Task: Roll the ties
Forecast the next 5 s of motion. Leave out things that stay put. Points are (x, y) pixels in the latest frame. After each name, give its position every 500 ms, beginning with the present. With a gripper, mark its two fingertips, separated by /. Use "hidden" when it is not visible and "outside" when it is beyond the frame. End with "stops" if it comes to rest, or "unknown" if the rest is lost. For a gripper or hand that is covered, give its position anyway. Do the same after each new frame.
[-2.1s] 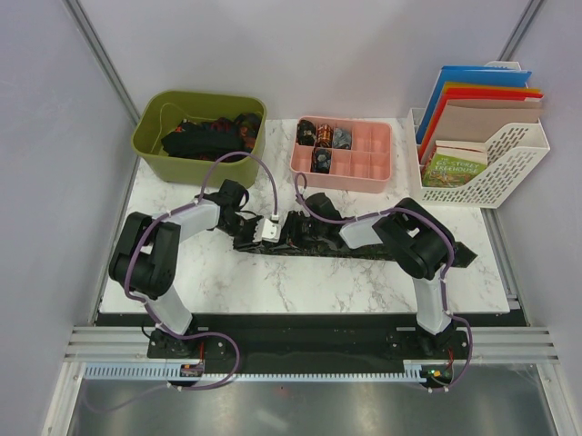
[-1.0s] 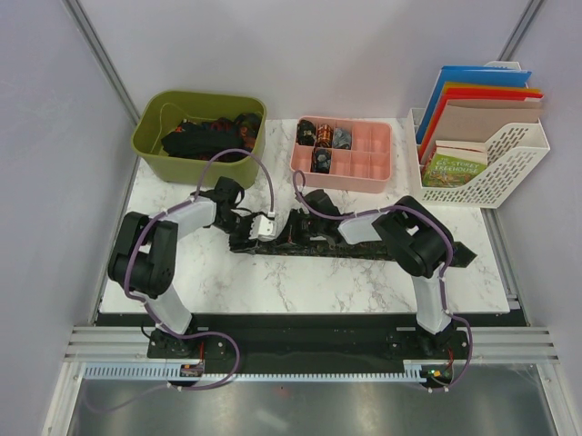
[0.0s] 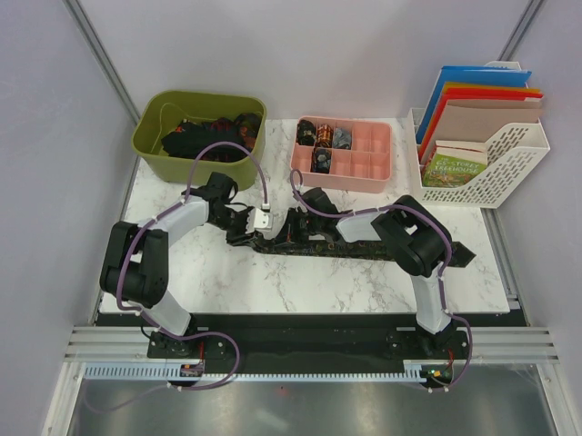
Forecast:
robot's left gripper: (256, 234)/(255, 245) (253, 228)/(252, 248) (261, 233)/(261, 247) (254, 230)/(257, 248) (249, 231)/(249, 250) (251, 235)/(250, 251) (256, 235)/(255, 245) (271, 237)/(270, 247) stops

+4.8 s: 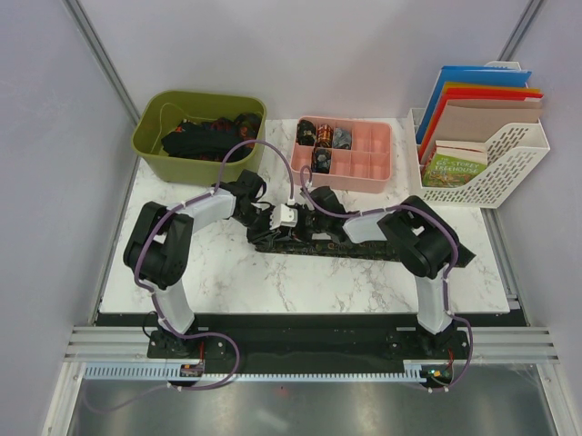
robot's left gripper: (272, 240)/(272, 246) (272, 239)/(271, 248) (260, 229)/(260, 246) (266, 230)/(264, 249) (269, 241)/(267, 252) (266, 236)/(264, 253) (268, 231)/(266, 248) (280, 237)/(279, 247) stops
robot's right gripper: (272, 239)/(278, 242) (275, 241)/(275, 241) (281, 246)/(281, 246) (281, 245)/(281, 245) (281, 244)/(281, 244) (283, 243)/(283, 243) (283, 243)/(283, 243) (282, 243)/(282, 243) (285, 243)/(287, 243) (286, 237)/(290, 240) (284, 240)/(285, 241)

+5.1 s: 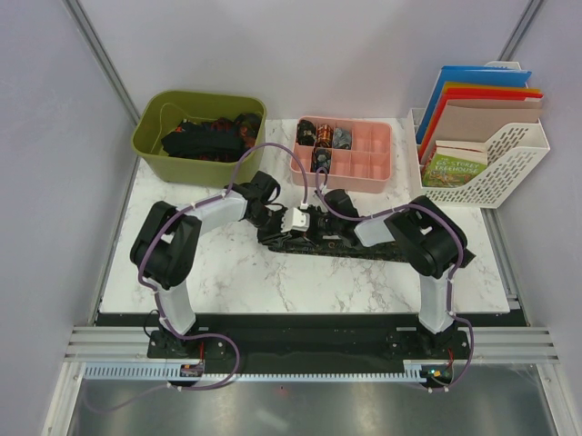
robot's left gripper: (281, 239)/(281, 246) (270, 232)/(270, 250) (276, 230)/(276, 249) (277, 235)/(277, 244) (281, 235)/(281, 244) (283, 237)/(282, 245) stops

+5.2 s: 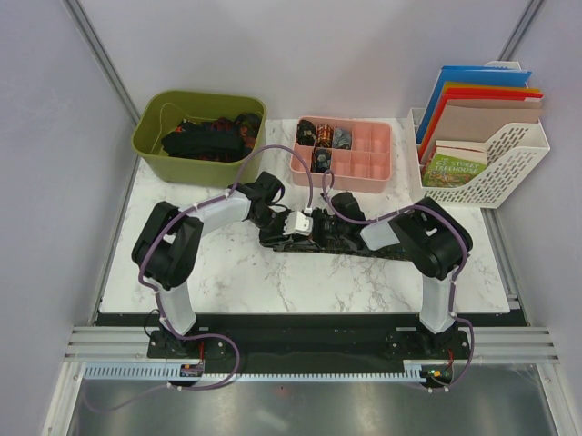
robot's left gripper: (283, 238)/(282, 249) (276, 225)/(274, 250) (280, 227)/(279, 248) (286, 233)/(284, 255) (288, 239)/(287, 245) (288, 239)/(287, 245) (288, 239)/(287, 245) (286, 237)/(285, 246) (273, 229)/(271, 247) (277, 233)/(276, 242) (289, 231)/(289, 239)

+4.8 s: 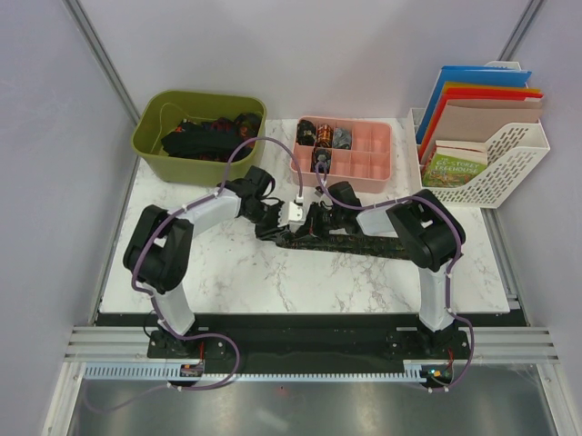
robot's left gripper: (282, 232)/(282, 241) (291, 231)/(291, 239) (291, 233)/(291, 239) (292, 233)/(291, 239) (292, 233)/(291, 239) (290, 232)/(289, 248) (285, 223)/(284, 246) (291, 230)/(292, 246) (283, 235)/(284, 245) (281, 238)/(281, 248) (281, 237)/(281, 249)
robot's right gripper: (293, 240)/(293, 240) (295, 238)/(295, 238) (299, 234)/(302, 237) (299, 230)/(306, 236) (298, 232)/(302, 236) (304, 238)/(304, 238) (309, 241)/(309, 241) (305, 238)/(305, 238) (298, 239)/(298, 239) (299, 242)/(300, 243) (301, 243)/(301, 243)

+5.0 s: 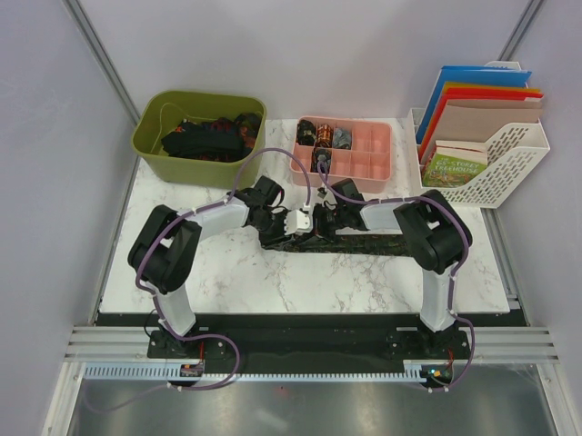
robot's left gripper: (281, 237)/(281, 248) (286, 231)/(286, 241) (297, 234)/(297, 243) (298, 237)/(297, 245) (298, 237)/(297, 245) (298, 237)/(297, 245) (288, 230)/(288, 249) (292, 225)/(293, 246) (295, 236)/(295, 248) (296, 237)/(296, 245) (301, 238)/(301, 245)
robot's right gripper: (300, 243)/(300, 243) (299, 242)/(299, 242) (299, 242)/(299, 242) (307, 240)/(307, 241) (306, 230)/(314, 236) (305, 238)/(306, 238) (310, 243)/(310, 243) stops

